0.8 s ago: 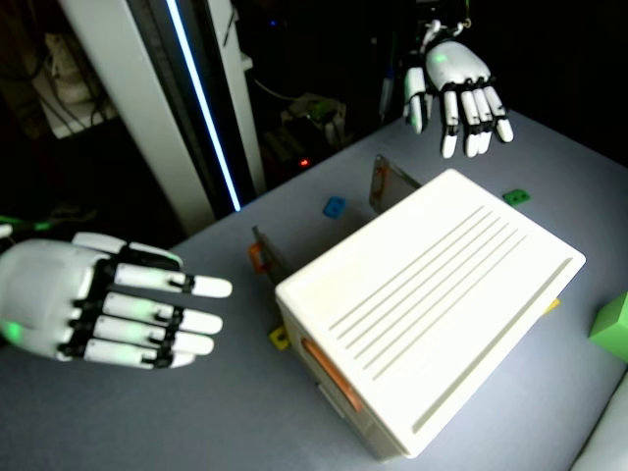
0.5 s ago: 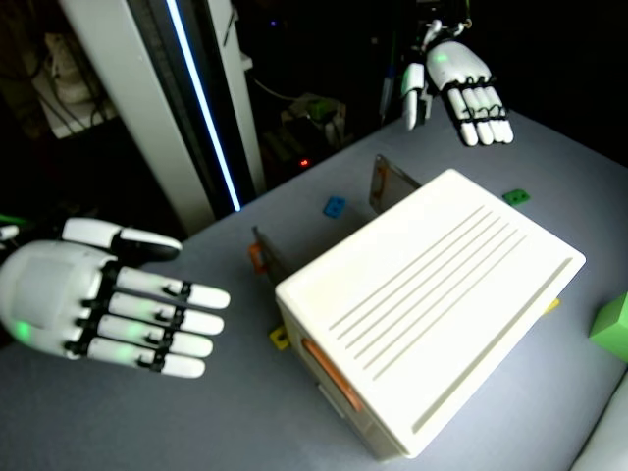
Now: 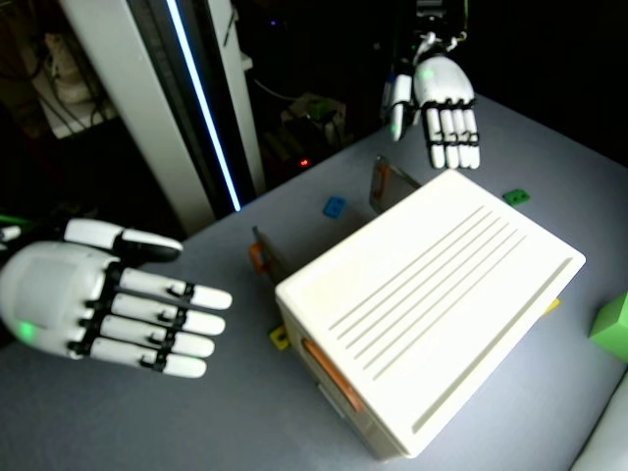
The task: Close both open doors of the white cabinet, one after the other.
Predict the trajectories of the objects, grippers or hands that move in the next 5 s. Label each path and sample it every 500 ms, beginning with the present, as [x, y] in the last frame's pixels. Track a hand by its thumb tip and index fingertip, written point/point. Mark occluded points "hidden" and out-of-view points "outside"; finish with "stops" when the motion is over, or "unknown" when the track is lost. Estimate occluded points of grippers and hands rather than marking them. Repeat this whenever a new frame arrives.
translucent cabinet door with orange handle: [394, 192] [392, 195] [389, 197] [384, 203] [381, 212] hidden hidden hidden hidden hidden hidden
translucent cabinet door with orange handle: [273, 264] [273, 264] [273, 264] [273, 264] [273, 264] [273, 264] [273, 264] [273, 264] [275, 263] [283, 260] [293, 257]
left robot hand: [182, 248]/[231, 300] [182, 249]/[231, 302] [182, 250]/[231, 304] [182, 251]/[231, 306] [182, 253]/[232, 307] [181, 253]/[231, 307] [187, 231]/[242, 276] [197, 224]/[254, 264] [206, 218]/[265, 255] [213, 209]/[275, 241] [221, 200]/[286, 227]
right robot hand: [395, 139]/[439, 167] [381, 143]/[419, 173] [368, 146]/[401, 178] [361, 147]/[391, 181] [350, 150]/[375, 184] [344, 154]/[366, 189] [349, 152]/[373, 189] [375, 143]/[412, 173] [396, 135]/[443, 160] [398, 134]/[446, 158] [397, 134]/[448, 158]

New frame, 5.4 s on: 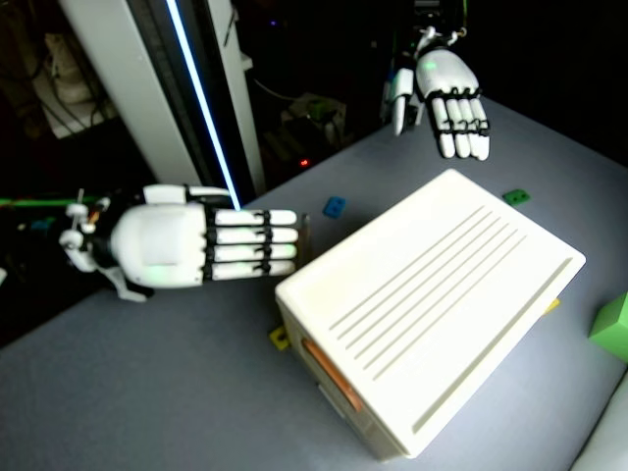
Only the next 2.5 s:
left robot hand: [231, 193]/[295, 218] [241, 193]/[307, 215] [251, 192]/[318, 212] [253, 192]/[320, 213] [226, 207]/[289, 240] [195, 236]/[249, 289]
right robot hand: [397, 134]/[448, 157] [396, 133]/[449, 156] [394, 132]/[449, 155] [394, 132]/[448, 155] [396, 132]/[452, 153] [418, 129]/[480, 140]

